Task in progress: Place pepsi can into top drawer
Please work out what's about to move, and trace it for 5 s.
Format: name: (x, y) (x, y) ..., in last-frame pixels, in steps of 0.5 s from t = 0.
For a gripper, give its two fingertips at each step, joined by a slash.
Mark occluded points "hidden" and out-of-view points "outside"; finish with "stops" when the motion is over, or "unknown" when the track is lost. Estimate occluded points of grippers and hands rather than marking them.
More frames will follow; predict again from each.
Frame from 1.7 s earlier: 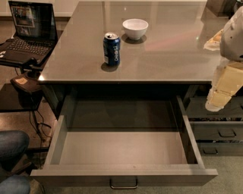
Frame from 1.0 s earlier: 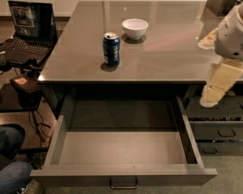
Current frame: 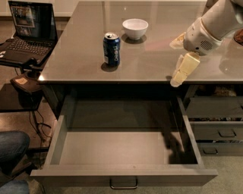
robot gripper: (174, 84)/(171, 45) (167, 73)/(162, 34) (165, 66)/(160, 27) (163, 63)/(158, 25) (153, 62)/(148, 27) (143, 60)/(140, 26) (138, 58)/(139, 23) (134, 56)/(136, 22) (126, 58)/(129, 26) (120, 62)/(122, 30) (118, 64)/(119, 31)

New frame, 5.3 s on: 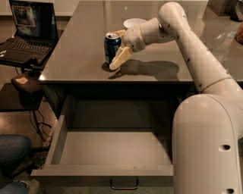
blue pepsi can: (112, 49) (112, 49) (111, 48) (116, 41) (122, 18) (120, 15) (121, 22) (137, 42) (135, 55) (134, 67) (133, 83)
robot gripper: (112, 67)/(114, 35) (110, 65)/(113, 36) (107, 61)/(110, 41) (110, 54)/(115, 33) (114, 37)/(121, 11) (111, 33)/(119, 9) (113, 41)/(121, 15) (129, 61)/(136, 35) (127, 73)/(134, 48) (127, 83)/(133, 60) (126, 99)/(133, 77)

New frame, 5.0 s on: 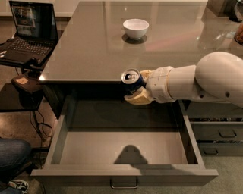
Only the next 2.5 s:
blue pepsi can: (133, 83) (130, 100) (126, 116) (126, 120) stops
robot gripper: (126, 99)/(133, 77) (124, 114)/(130, 95) (123, 129)/(127, 111) (122, 133)/(126, 115) stops

